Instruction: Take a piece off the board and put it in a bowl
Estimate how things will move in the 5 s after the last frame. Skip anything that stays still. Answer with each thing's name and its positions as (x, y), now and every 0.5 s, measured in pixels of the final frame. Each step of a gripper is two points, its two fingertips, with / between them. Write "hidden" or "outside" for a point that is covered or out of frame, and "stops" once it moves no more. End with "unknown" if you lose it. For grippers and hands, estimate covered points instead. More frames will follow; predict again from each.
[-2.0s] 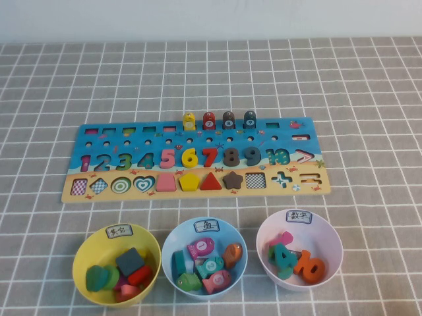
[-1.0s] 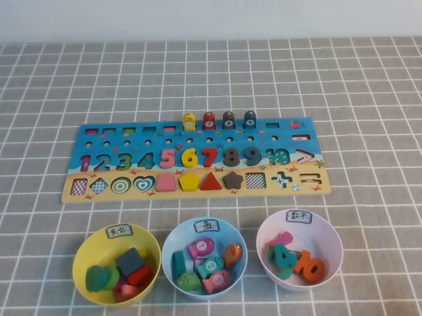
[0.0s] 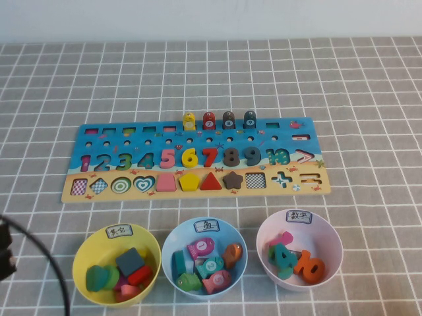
pink trapezoid block: (166, 182) (166, 182) (166, 182) (166, 182) (166, 182) (166, 182) (166, 182) (166, 182) (166, 182) (166, 181) (168, 151)
robot's left gripper: outside (67, 187)/(67, 187) (128, 163)/(128, 163) (162, 173)/(162, 173) (166, 174)/(164, 194) (167, 165)/(166, 186) (164, 170)/(162, 191) (164, 172)/(162, 192) (164, 175)/(162, 189) (164, 174)/(162, 188) (162, 145)/(164, 160)

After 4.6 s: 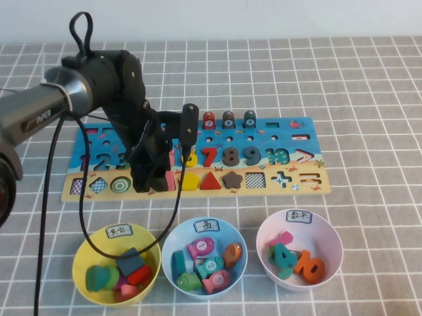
pink trapezoid block: (166, 181) (168, 144) (167, 136) (132, 146) (91, 194) (76, 194) (91, 219) (113, 265) (118, 267) (124, 270) (125, 269)
robot's left gripper: (164, 172)/(162, 186) (160, 135)/(165, 149) (161, 130)/(175, 137) (109, 139)/(127, 147) (73, 205)/(94, 212) (61, 195)/(83, 201) (76, 220)/(97, 225) (93, 266)/(112, 269) (100, 279)/(119, 281) (104, 271)/(128, 272) (103, 270)/(127, 273)

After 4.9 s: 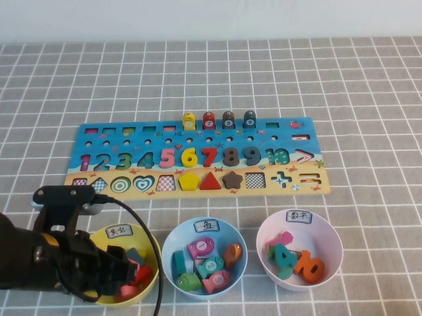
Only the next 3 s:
robot's left gripper: (103, 271)/(129, 273) (89, 251)/(90, 251) (17, 283)/(17, 284) (13, 283)/(13, 283) outside outside outside

